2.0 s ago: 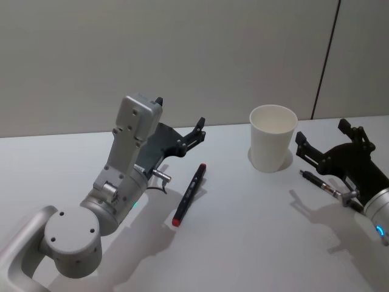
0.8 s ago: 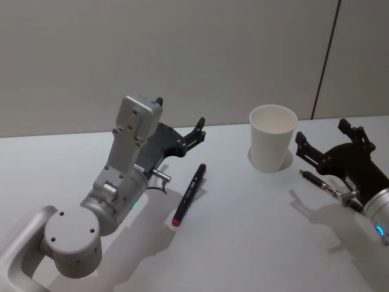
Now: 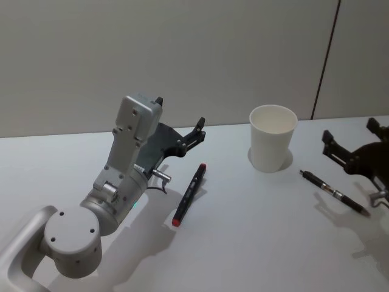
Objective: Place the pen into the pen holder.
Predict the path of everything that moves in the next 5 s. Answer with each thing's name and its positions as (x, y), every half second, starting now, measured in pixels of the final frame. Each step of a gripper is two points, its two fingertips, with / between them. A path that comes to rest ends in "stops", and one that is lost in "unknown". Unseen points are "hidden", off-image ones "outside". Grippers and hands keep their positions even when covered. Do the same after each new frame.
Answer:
robot's right gripper: (325, 134)/(369, 121) (344, 141)/outside (338, 151)/(382, 139) (328, 171)/(369, 159) (324, 188)/(364, 176) (320, 192)/(358, 180) (319, 192)/(357, 180) (315, 192)/(353, 182) (316, 192)/(346, 184) (317, 192)/(344, 185) (317, 188)/(330, 185)

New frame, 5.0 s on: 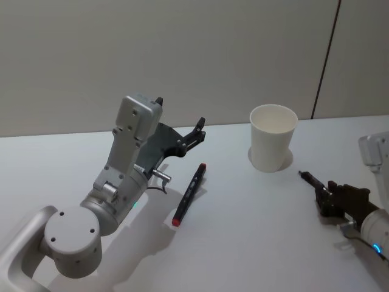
black ballpoint pen: (330, 195) (326, 193) (327, 176) (334, 144) (342, 98) (345, 40) (322, 26) (303, 41) (284, 56) (269, 71) (262, 85)
robot's right gripper: (317, 188)/(330, 185) (318, 185)/(324, 184) (319, 174)/(325, 172) (327, 140)/(333, 138) (339, 92)/(345, 91) (343, 38)/(349, 36) (319, 21)/(325, 19) (288, 38)/(295, 36) (275, 54)/(281, 52) (264, 66)/(270, 63) (256, 76)/(262, 72)

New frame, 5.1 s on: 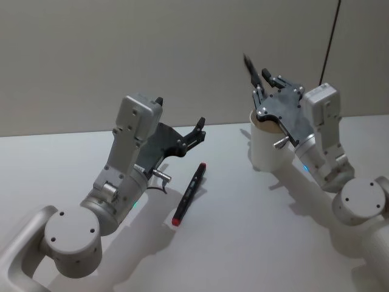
black ballpoint pen: (261, 88) (267, 126) stops
robot's left gripper: (161, 102)/(200, 122) (161, 102)/(200, 122) (161, 102)/(200, 122) (161, 102)/(200, 122) (161, 102)/(200, 122) (161, 103)/(200, 122) (161, 102)/(200, 122) (161, 103)/(200, 122) (163, 109)/(201, 129) (157, 133)/(194, 154) (158, 160)/(194, 180)
robot's right gripper: (254, 77)/(262, 72) (243, 83)/(267, 68) (248, 75)/(286, 55) (278, 60)/(320, 45) (287, 78)/(329, 65) (296, 105)/(338, 92) (299, 131)/(340, 118) (299, 135)/(340, 122) stops

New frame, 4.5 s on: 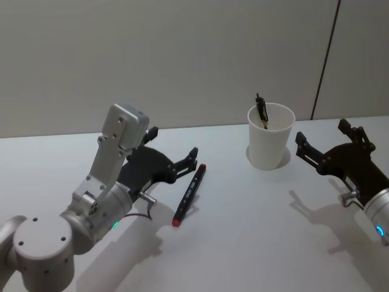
robot's left gripper: (157, 133)/(194, 154) (158, 160)/(194, 180) (172, 183)/(208, 203) (178, 189)/(214, 208) (174, 188)/(210, 205) (171, 191)/(208, 207) (168, 195)/(205, 209) (169, 199)/(206, 214) (174, 202)/(205, 214) (176, 203)/(202, 213) (176, 203)/(199, 212)

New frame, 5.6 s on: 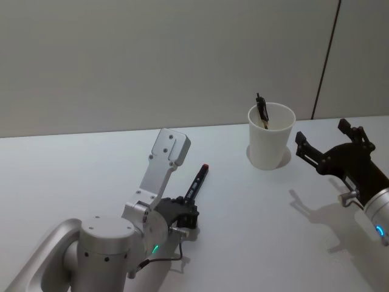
black marker with red ends: (190, 195) (190, 190) (187, 170) (189, 142) (208, 124) (242, 120) (275, 120) (287, 124) (285, 128) (279, 126) (273, 125)
robot's left gripper: (182, 205)/(189, 207) (182, 203)/(189, 205) (179, 181)/(187, 183) (180, 154)/(188, 156) (198, 138)/(205, 141) (227, 134)/(234, 139) (260, 139)/(267, 144) (272, 141)/(279, 147) (269, 145)/(276, 151) (262, 144)/(269, 149) (259, 142)/(265, 147)

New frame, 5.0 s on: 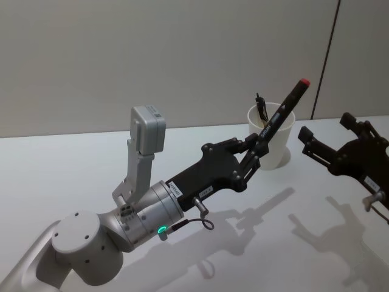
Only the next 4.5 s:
robot's right gripper: (303, 131)/(343, 117) (309, 117)/(347, 107) (318, 110)/(348, 108) (318, 103)/(344, 110) (309, 92)/(332, 104) (297, 91)/(320, 104) (286, 91)/(309, 104) (279, 94)/(303, 108) (269, 98)/(293, 112) (261, 98)/(285, 111)

